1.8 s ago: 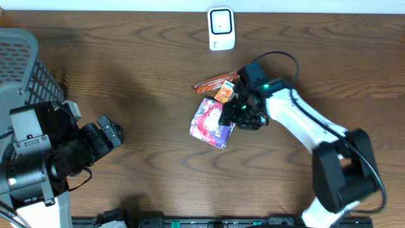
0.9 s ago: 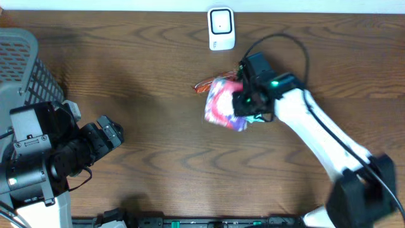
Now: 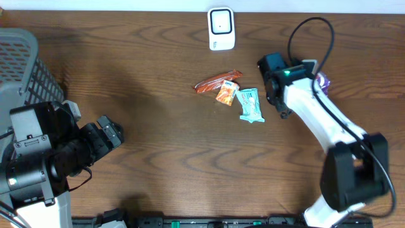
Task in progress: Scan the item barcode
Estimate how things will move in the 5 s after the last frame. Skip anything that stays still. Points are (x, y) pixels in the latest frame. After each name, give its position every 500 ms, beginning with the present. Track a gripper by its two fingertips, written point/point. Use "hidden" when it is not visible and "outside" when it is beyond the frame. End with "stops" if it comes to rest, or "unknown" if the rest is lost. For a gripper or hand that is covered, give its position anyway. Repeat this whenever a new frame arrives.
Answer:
purple and pink packet: (310, 85) (285, 94) (272, 98) (272, 98) (272, 98) (272, 98) (271, 104) (268, 113) (275, 110) (291, 102) (297, 98)
teal wipes packet: (250, 105) (250, 105) (249, 105) (249, 105) (249, 105) (249, 105) (246, 109) (241, 112) stops
small orange tissue pack: (227, 92) (227, 93) (223, 94) (223, 94) (223, 94) (223, 94) (221, 95) (220, 96) (220, 97) stops
right gripper: (297, 92)/(301, 96) (268, 101)/(272, 110) (237, 80)/(261, 80) (261, 81)/(283, 86) (286, 81)/(306, 92) (279, 75)/(290, 84) (271, 91)/(281, 98) (270, 105)/(278, 108) (279, 103)/(285, 106) (294, 93)/(299, 96) (288, 88)/(296, 89)

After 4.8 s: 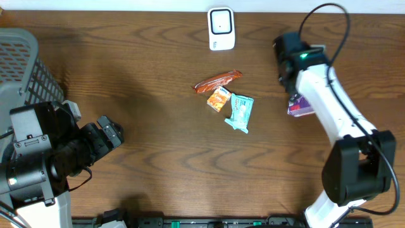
purple and pink packet: (304, 96) (286, 100) (268, 105) (261, 106) (261, 107) (258, 90) (250, 72) (238, 69) (228, 60) (223, 20) (242, 18)
right gripper: (295, 91)/(300, 92) (277, 83)/(291, 84) (260, 75)/(282, 76) (264, 83)/(279, 86) (269, 100)/(276, 105) (266, 93)/(271, 98) (261, 79)/(264, 83) (250, 75)/(252, 81) (237, 66)/(240, 71) (227, 30)/(230, 35) (244, 27)/(247, 32)

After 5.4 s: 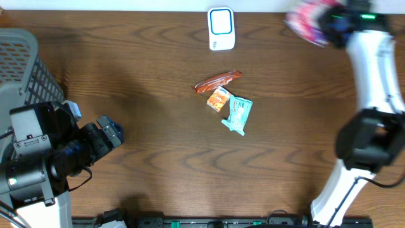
purple and pink packet: (313, 22) (375, 72) (400, 98) stops
teal wipes packet: (238, 115) (238, 115) (238, 115) (238, 115) (238, 115) (238, 115) (236, 113) (232, 109) (227, 107) (227, 99) (265, 88)
small orange tissue pack: (218, 99) (218, 99) (218, 99) (218, 99) (218, 99) hidden hidden (216, 99) (205, 101) stops
right gripper: (319, 22)/(322, 28) (378, 76)/(381, 81) outside (325, 47)/(352, 70) (256, 88)/(277, 95) (222, 116)/(244, 116) (217, 120)/(237, 119) (224, 110)/(235, 110) (228, 111)/(233, 113) (228, 102)/(232, 104) (258, 91)/(266, 91)

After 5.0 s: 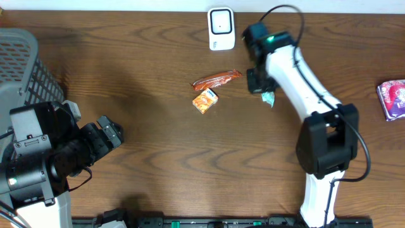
teal wipes packet: (265, 88) (259, 99) (255, 105) (254, 107) (249, 112) (248, 114) (240, 118) (238, 118) (232, 116) (225, 105) (221, 80)
right gripper: (258, 91)/(266, 91) (247, 89)/(265, 89) (243, 91)/(264, 92) (244, 99)/(263, 102) (239, 107)/(258, 108) (227, 115)/(251, 113) (211, 107)/(235, 105) (235, 109)/(257, 110) (232, 116)/(245, 118) (226, 105)/(233, 108) (222, 80)/(227, 83)

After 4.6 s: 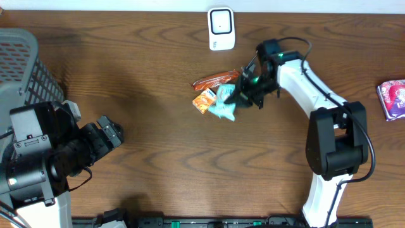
purple and pink packet: (400, 99) (400, 99) (400, 99) (400, 99) (400, 99) (400, 99) hidden hidden hidden (404, 108) (404, 108)
teal wipes packet: (224, 102) (220, 74) (216, 47) (218, 27) (228, 18) (339, 41) (383, 58) (383, 69) (383, 80) stops
right gripper: (225, 101)/(231, 104) (221, 74)/(226, 78) (217, 47)/(221, 52) (217, 29)/(220, 34) (225, 23)/(226, 30) (334, 44)/(337, 50) (367, 52)/(375, 63) (345, 48)/(362, 69) (322, 43)/(348, 75) (204, 77)/(226, 88) (196, 101)/(216, 108)

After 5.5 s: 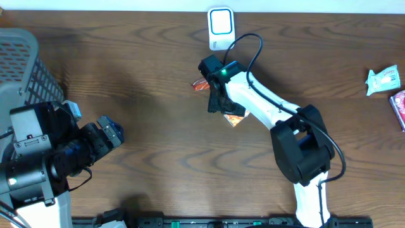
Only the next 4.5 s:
small orange tissue pack: (237, 114) (235, 113) (234, 112) (220, 111) (206, 109) hidden hidden (215, 103) (227, 108) (236, 115)
right gripper: (212, 111)/(239, 115) (213, 109)/(239, 112) (215, 106)/(238, 110) (201, 108)/(225, 109) (188, 109)/(212, 108) (184, 111)/(206, 109) (186, 113)/(206, 112) (208, 101)/(217, 103) (233, 101)/(242, 106) (242, 104)/(254, 109)

